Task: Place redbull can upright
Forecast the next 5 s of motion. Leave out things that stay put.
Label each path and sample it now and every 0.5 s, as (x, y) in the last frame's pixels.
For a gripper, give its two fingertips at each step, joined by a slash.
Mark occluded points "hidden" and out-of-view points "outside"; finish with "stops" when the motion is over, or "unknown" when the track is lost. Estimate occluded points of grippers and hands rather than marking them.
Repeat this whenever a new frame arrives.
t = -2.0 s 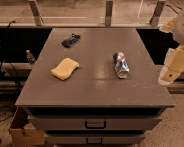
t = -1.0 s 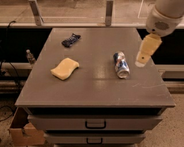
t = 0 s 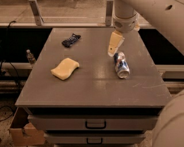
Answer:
blue and silver Red Bull can: (121, 65) (121, 65) (121, 65) (121, 65) (121, 65) (121, 65) (121, 65) (119, 66) (117, 67) (116, 65) (116, 59)
robot gripper with yellow fingers: (111, 55)/(138, 29) (110, 54)/(138, 29) (107, 53)/(139, 34) (104, 54)/(140, 41) (100, 55)/(138, 49) (98, 57)/(137, 56) (97, 58)/(135, 59) (103, 61)/(127, 61) (108, 64)/(122, 63) (108, 61)/(120, 59) (108, 54)/(120, 51)

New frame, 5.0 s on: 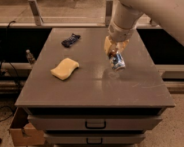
blue and silver Red Bull can: (116, 59) (117, 58) (118, 57) (119, 55) (119, 53) (120, 53) (120, 53) (121, 53) (122, 54) (122, 55) (122, 55)
robot gripper with yellow fingers: (108, 54)/(120, 51) (108, 53)/(120, 51) (109, 51)/(119, 48) (110, 50)/(118, 45) (111, 48)/(117, 42) (112, 48)/(117, 42) (112, 48)/(117, 42) (114, 49)/(118, 42) (117, 50)/(120, 43) (118, 53)/(121, 44) (118, 54)/(122, 44)

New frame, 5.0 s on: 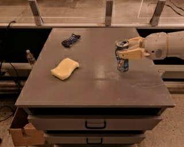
blue and silver Red Bull can: (122, 55) (122, 57) (121, 58) (120, 60) (119, 61) (118, 62) (118, 62) stops
robot gripper with yellow fingers: (118, 54)/(122, 44) (118, 56)/(122, 46) (117, 58)/(122, 48) (117, 60)/(121, 49) (116, 61)/(121, 50) (115, 62)/(120, 51) (114, 63)/(119, 51) (115, 68)/(119, 49) (120, 77)/(120, 41) (130, 75)/(124, 38) (139, 76)/(131, 36)

